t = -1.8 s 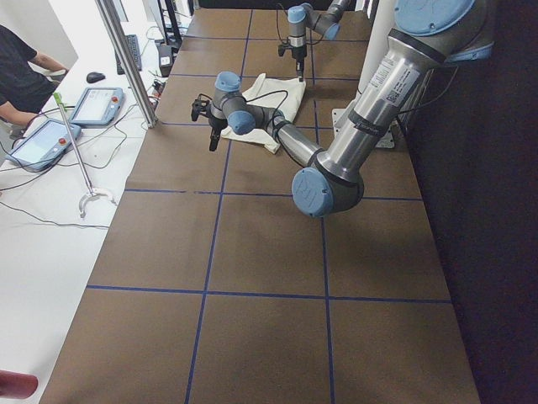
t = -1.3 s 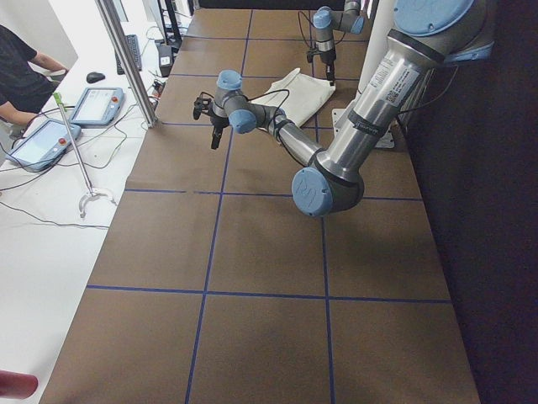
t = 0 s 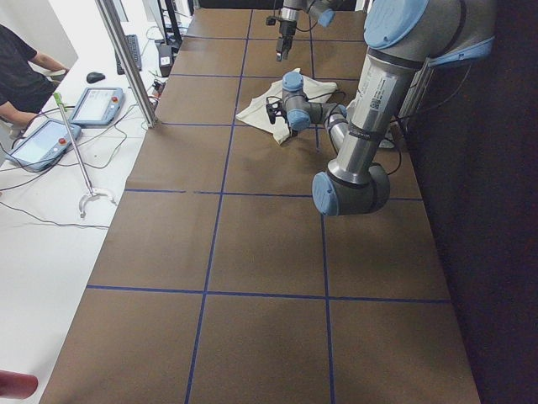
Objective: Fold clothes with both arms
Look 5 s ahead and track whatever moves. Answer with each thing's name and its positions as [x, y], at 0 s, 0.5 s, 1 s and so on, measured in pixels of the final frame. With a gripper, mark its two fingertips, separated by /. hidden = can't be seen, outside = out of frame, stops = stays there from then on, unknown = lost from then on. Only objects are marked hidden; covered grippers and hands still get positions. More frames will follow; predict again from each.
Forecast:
cream cloth garment: [284, 104] [284, 104] [284, 104] [277, 110] [268, 117] [256, 121] [247, 123] stops
robot's left gripper: [291, 138]/[286, 125] [287, 140]/[283, 127] [286, 142]/[282, 131] [278, 138]/[278, 137] [236, 135]/[235, 134] [204, 131]/[203, 131] [197, 131]/[197, 130] [190, 138]/[190, 128] [204, 140]/[205, 124] [221, 130]/[222, 113] [224, 129]/[225, 111]
robot's right gripper: [278, 62]/[284, 60] [277, 63]/[283, 61] [277, 63]/[283, 61] [277, 63]/[283, 61] [277, 63]/[283, 61] [275, 64]/[281, 61] [275, 65]/[281, 62] [271, 69]/[278, 65] [266, 80]/[271, 73] [271, 97]/[275, 87] [281, 109]/[283, 96]

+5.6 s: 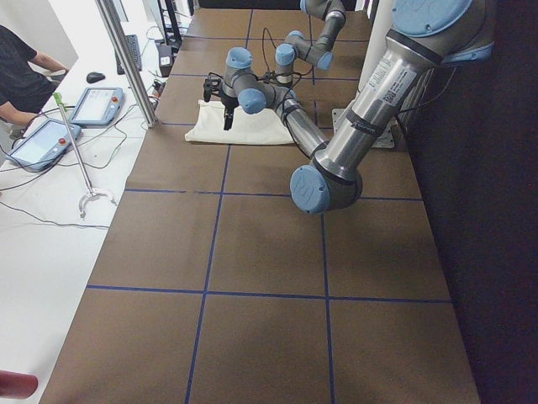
robot's left gripper: [226, 130]/[227, 112] [227, 130]/[228, 113] [229, 131]/[230, 114] [231, 131]/[232, 114] [232, 130]/[233, 113] [233, 130]/[235, 113] [234, 130]/[235, 113] [234, 125]/[236, 107] stops
robot's right gripper: [284, 112]/[286, 99] [284, 110]/[287, 97] [285, 109]/[287, 96] [285, 108]/[287, 95] [284, 104]/[286, 91] [281, 100]/[284, 87] [275, 95]/[277, 82] [266, 95]/[267, 82] [258, 101]/[259, 88] [254, 105]/[255, 93] [253, 103]/[254, 91]

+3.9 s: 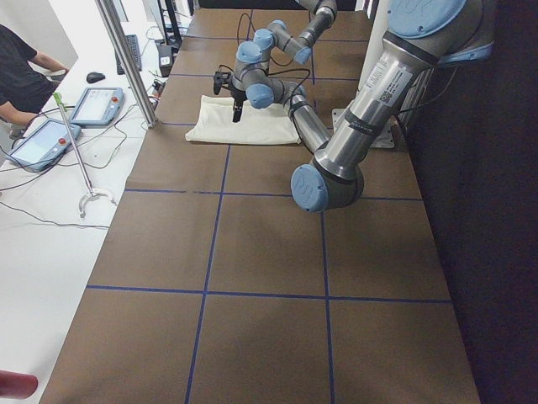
robot's left gripper: [234, 122]/[236, 104] [234, 122]/[236, 104] [234, 121]/[236, 104] [234, 121]/[236, 103] [236, 121]/[237, 104] [259, 127]/[255, 110] [285, 138]/[277, 125] [297, 141]/[289, 129] [298, 146]/[292, 136] [298, 145]/[292, 137] [295, 142]/[294, 140]
robot's right gripper: [259, 100]/[260, 88] [254, 105]/[255, 93] [253, 104]/[255, 91] [251, 99]/[253, 87] [251, 95]/[253, 84] [255, 86]/[257, 76] [259, 82]/[261, 72] stops

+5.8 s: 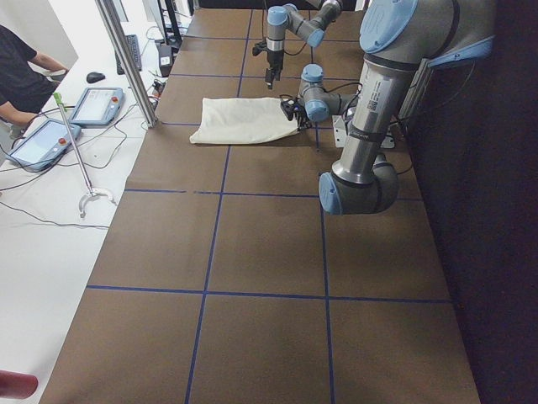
cream cloth garment: [247, 120] [248, 120] [248, 120] [249, 120] [249, 120] [250, 120] [251, 120] [257, 120] [263, 121] stops
robot's left gripper: [299, 130]/[299, 129] [300, 129]/[300, 128] [301, 128]/[300, 127] [301, 127]/[301, 126] [301, 125]/[301, 124] [301, 125]/[301, 124] [302, 124]/[301, 124] [303, 123]/[303, 122] [318, 117]/[317, 116] [321, 115]/[321, 114] [287, 113]/[286, 112]
robot's right gripper: [270, 89]/[276, 81] [281, 100]/[291, 93] [288, 104]/[299, 97] [292, 108]/[303, 99] [293, 109]/[303, 101] [294, 109]/[302, 102] [295, 107]/[297, 106] [293, 104]/[293, 104] [301, 98]/[301, 97] [307, 96]/[307, 96] [282, 92]/[282, 91]

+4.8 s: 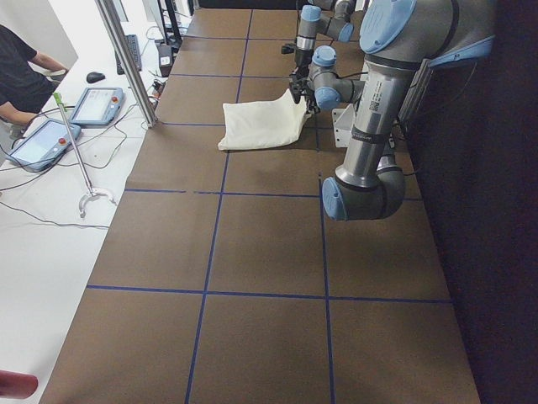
cream cloth garment: [264, 123] [255, 124] [246, 125] [240, 125] stops
robot's left gripper: [306, 112]/[305, 111] [262, 118]/[262, 117] [243, 123]/[242, 122] [238, 123]/[238, 122] [220, 131]/[219, 125] [214, 136]/[213, 120] [223, 143]/[222, 125] [230, 141]/[226, 122] [230, 136]/[226, 116] stops
robot's right gripper: [296, 92]/[296, 92] [261, 93]/[262, 93] [238, 100]/[239, 100] [229, 103]/[230, 103] [215, 100]/[225, 99] [212, 96]/[227, 94] [220, 102]/[234, 98] [225, 106]/[237, 100] [227, 111]/[235, 102] [224, 108]/[232, 98] [214, 96]/[221, 86]

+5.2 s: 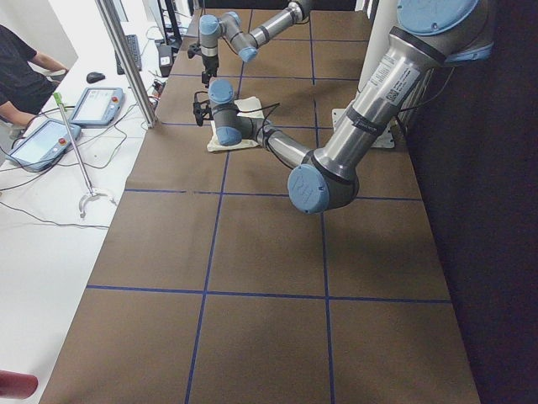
robot's left gripper: [224, 135]/[220, 115] [188, 155]/[192, 134] [140, 196]/[156, 177] [132, 241]/[155, 220] [169, 277]/[187, 250] [196, 298]/[211, 270] [215, 288]/[227, 259] stops
robot's right gripper: [207, 88]/[214, 77] [203, 50]/[207, 40] [224, 13]/[225, 4] outside outside outside outside outside outside stops

